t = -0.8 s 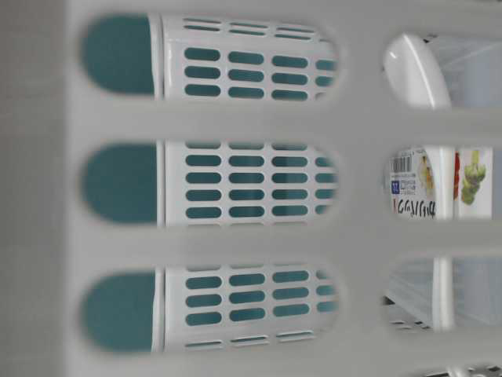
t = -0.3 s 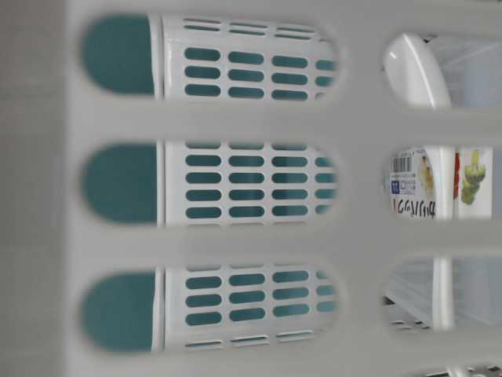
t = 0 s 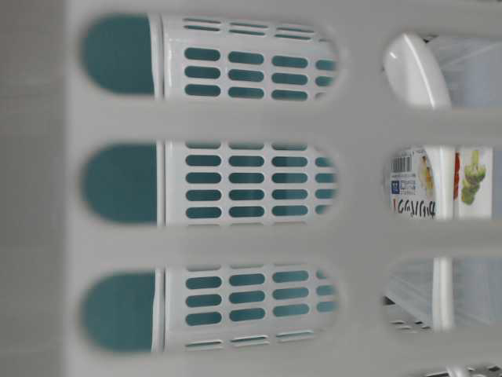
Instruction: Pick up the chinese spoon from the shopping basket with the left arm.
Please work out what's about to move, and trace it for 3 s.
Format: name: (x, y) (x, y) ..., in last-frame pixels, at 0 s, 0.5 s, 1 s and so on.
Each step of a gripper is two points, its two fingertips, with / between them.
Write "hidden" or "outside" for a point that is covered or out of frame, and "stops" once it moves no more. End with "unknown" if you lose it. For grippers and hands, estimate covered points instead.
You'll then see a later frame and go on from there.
white chinese spoon: (434, 181) (434, 181) (434, 181) (434, 181) (441, 178) (290, 167) (145, 178)
black robot gripper: outside (173, 303)/(163, 346) (352, 205)/(337, 260) (499, 207)/(482, 250) (476, 197)/(472, 213) (313, 173)/(312, 186) (171, 171)/(172, 185)

